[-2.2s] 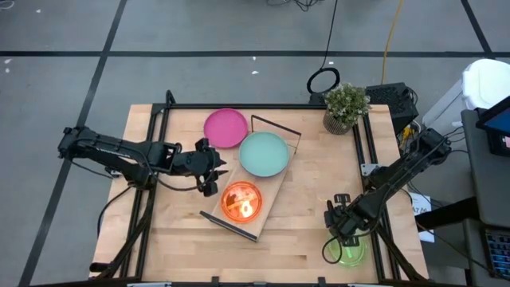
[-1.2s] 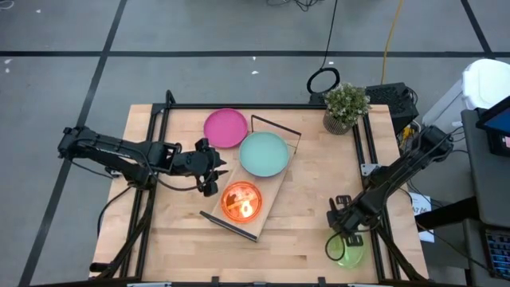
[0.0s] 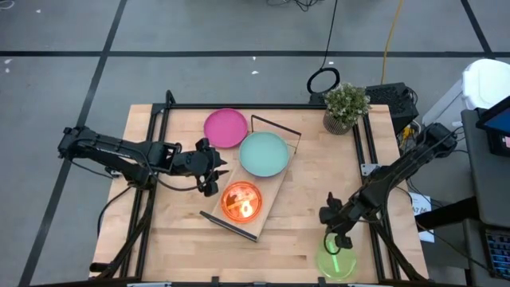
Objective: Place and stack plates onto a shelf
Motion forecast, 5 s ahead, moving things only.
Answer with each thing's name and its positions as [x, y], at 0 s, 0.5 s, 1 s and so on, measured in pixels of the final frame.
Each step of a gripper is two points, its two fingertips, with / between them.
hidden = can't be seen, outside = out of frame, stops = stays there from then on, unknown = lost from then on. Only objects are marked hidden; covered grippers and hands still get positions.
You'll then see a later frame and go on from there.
translucent green plate: [336, 259] [336, 259] [335, 260] [335, 261] [330, 256] [308, 230] [286, 203] [265, 192] [248, 196] [244, 197] [242, 199]
robot's left gripper: [227, 163]/[228, 171] [226, 164]/[228, 171] [226, 164]/[228, 172] [226, 164]/[228, 172] [226, 164]/[228, 172] [224, 163]/[225, 171] [221, 160]/[223, 168] [217, 155]/[219, 163] stops
robot's right gripper: [326, 234]/[326, 234] [331, 235]/[331, 232] [332, 242]/[332, 234] [335, 243]/[335, 239] [330, 243]/[330, 243] [318, 232]/[318, 232] [301, 193]/[301, 193] [285, 176]/[285, 176] [263, 180]/[263, 180] [259, 183]/[259, 183] [259, 186]/[260, 182]

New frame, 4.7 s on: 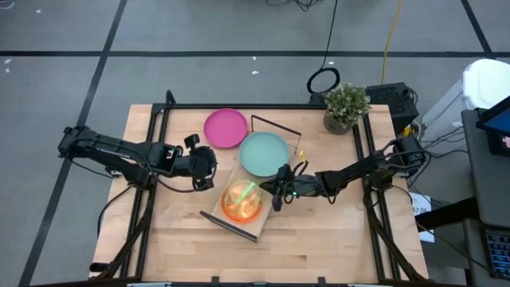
pink plate: [226, 128] [226, 128] [226, 128] [226, 128] [224, 125] [223, 122] [225, 121] [229, 127] [239, 132] [254, 143] [261, 152]
robot's left gripper: [215, 155]/[217, 163] [217, 152]/[218, 159] [217, 144]/[218, 151] [214, 141]/[214, 147] [214, 139]/[213, 145] [214, 141]/[214, 142] [213, 141]/[213, 142] [215, 146]/[215, 146] [223, 148]/[223, 149] [234, 159]/[234, 160] [242, 165]/[242, 166]
robot's right gripper: [259, 184]/[259, 183] [260, 186]/[262, 182] [274, 195]/[275, 190] [280, 198]/[280, 192] [280, 198]/[280, 192] [280, 198]/[280, 192] [281, 198]/[282, 193] [283, 199]/[283, 193] [285, 195]/[285, 193] stops

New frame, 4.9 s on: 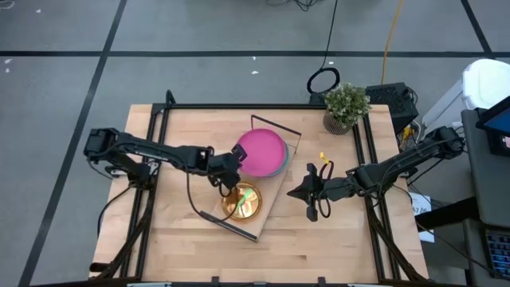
robot's left gripper: [240, 165]/[240, 166] [246, 163]/[246, 164] [246, 163]/[244, 167] [245, 168]/[243, 173] [228, 174]/[227, 180] [218, 181]/[218, 182] [213, 182]/[213, 183] [205, 178]/[205, 179] [203, 176]/[203, 178] [200, 175]/[200, 177] [200, 175]/[200, 177]
robot's right gripper: [287, 193]/[287, 193] [287, 193]/[287, 193] [289, 195]/[289, 195] [289, 194]/[289, 194] [291, 192]/[291, 192] [302, 188]/[302, 188] [310, 188]/[310, 188] [310, 183]/[310, 183] [311, 183]/[311, 183] [315, 181]/[315, 181] [321, 179]/[321, 179]

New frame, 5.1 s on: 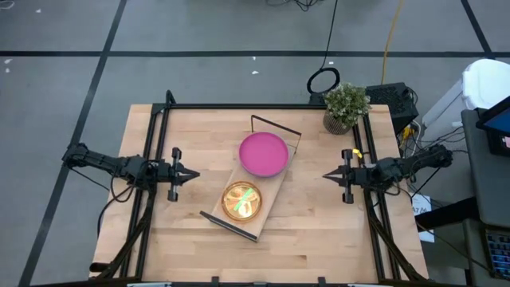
robot's left gripper: [200, 175]/[200, 176] [200, 174]/[199, 176] [200, 175]/[200, 176] [201, 168]/[201, 170] stops

